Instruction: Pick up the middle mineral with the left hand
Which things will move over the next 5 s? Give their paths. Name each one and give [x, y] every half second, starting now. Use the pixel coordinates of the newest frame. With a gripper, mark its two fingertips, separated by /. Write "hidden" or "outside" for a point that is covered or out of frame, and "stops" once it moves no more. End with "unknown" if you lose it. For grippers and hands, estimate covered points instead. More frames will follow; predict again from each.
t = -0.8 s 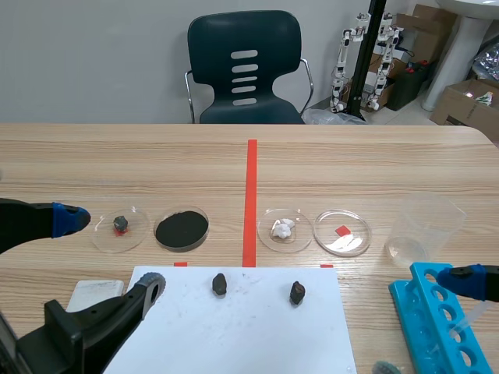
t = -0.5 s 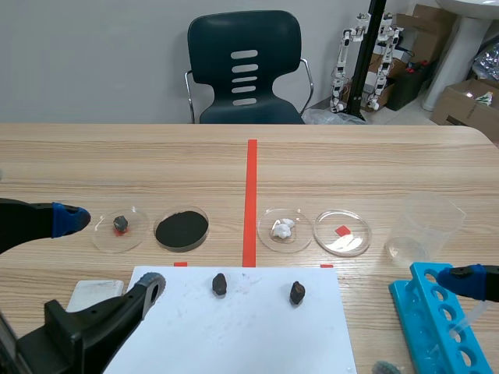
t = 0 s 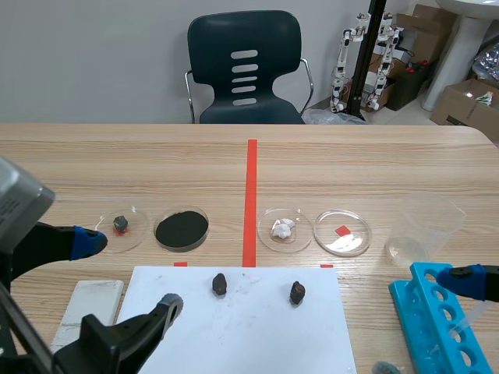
dark mineral chunk: [220, 284] [220, 284] [220, 284] [220, 284] [220, 284] [220, 284] [220, 284] [222, 284] [221, 284] hidden [146, 192]
robot's left gripper: [102, 248]/[168, 302] [129, 260]/[203, 290] [146, 288]/[217, 294] [181, 276]/[249, 276] [193, 271]/[257, 270] [197, 282]/[248, 282] [213, 278]/[233, 278] [218, 279]/[228, 279] [206, 278]/[216, 278] [173, 234]/[184, 235] [141, 195]/[153, 198]

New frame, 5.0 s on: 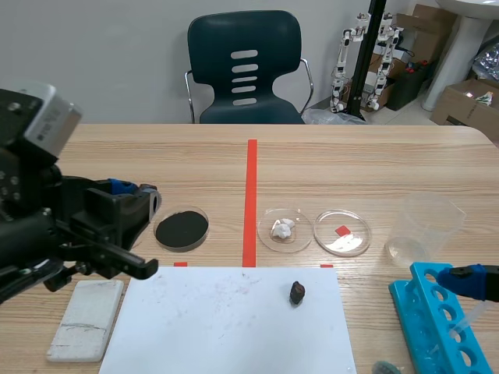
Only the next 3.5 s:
dark mineral chunk: [146, 192] [62, 211] [69, 213] [76, 214] stops
robot's left gripper: [141, 195]/[153, 198] [56, 215]/[67, 221] [67, 218]/[78, 225] stops

